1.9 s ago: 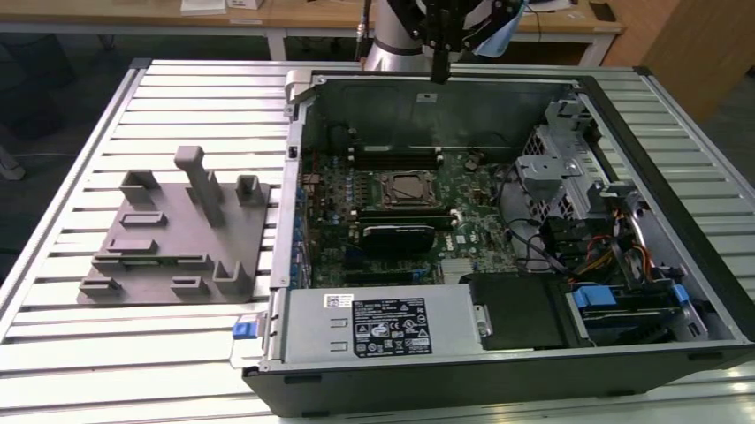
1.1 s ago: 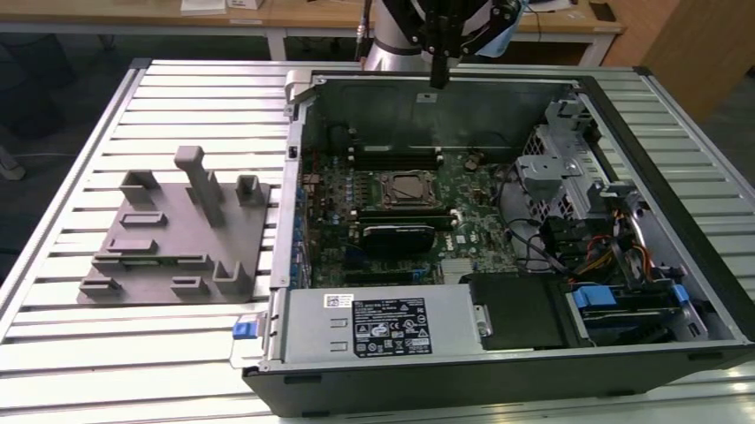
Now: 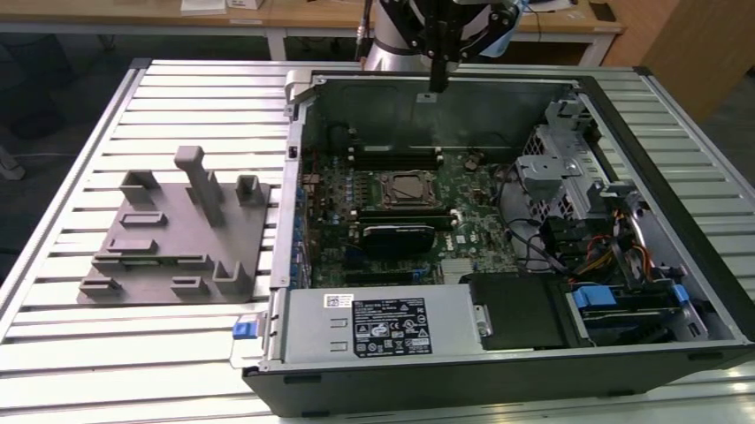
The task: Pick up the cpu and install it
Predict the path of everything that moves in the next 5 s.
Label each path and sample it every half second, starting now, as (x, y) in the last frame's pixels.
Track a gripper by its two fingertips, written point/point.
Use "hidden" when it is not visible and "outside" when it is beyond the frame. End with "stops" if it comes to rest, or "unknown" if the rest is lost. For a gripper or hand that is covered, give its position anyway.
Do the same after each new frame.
gripper: (437, 99)/(436, 99) (436, 102)/(436, 102) (436, 104)/(435, 104) (435, 106)/(435, 106) (435, 108)/(434, 108) (434, 112)/(433, 112) (433, 115)/(433, 115) (433, 118)/(432, 118) (432, 121)/(432, 120) stops

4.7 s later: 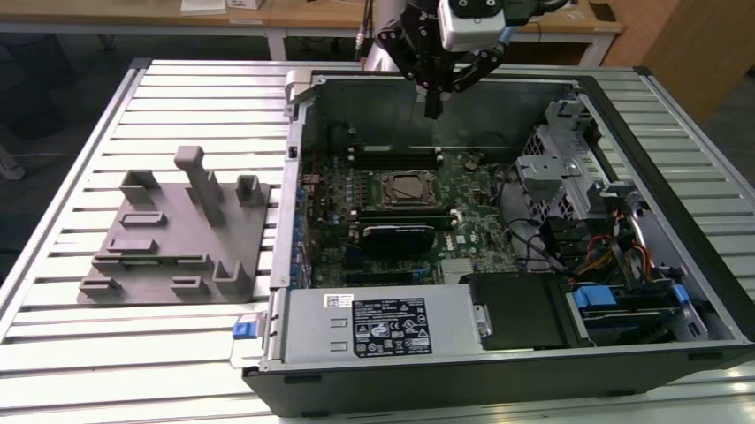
gripper: (432, 123)/(431, 123) (431, 128)/(430, 127) (429, 131)/(429, 131) (428, 133)/(427, 133) (426, 138)/(425, 138) (420, 141)/(420, 141) (417, 146)/(416, 145) (415, 148)/(414, 148) (414, 150)/(414, 150) (413, 152)/(413, 152) (413, 156)/(412, 156)

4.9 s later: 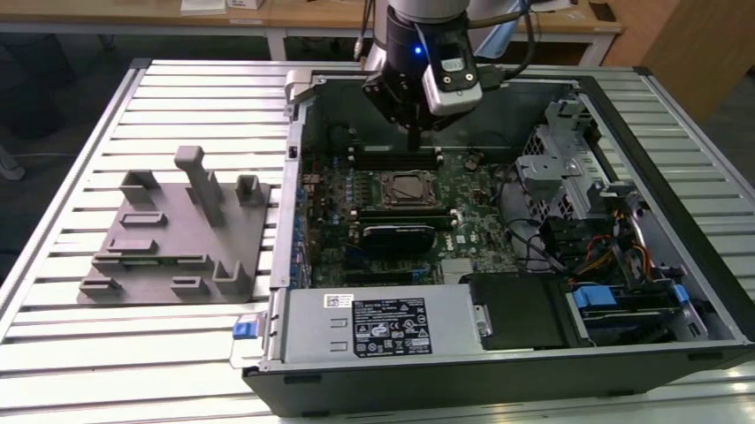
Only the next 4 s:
gripper: (413, 155)/(412, 155) (412, 159)/(411, 159) (411, 161)/(411, 161) (411, 165)/(411, 165) (411, 166)/(410, 166) (411, 167)/(410, 167) (410, 170)/(410, 170) stops

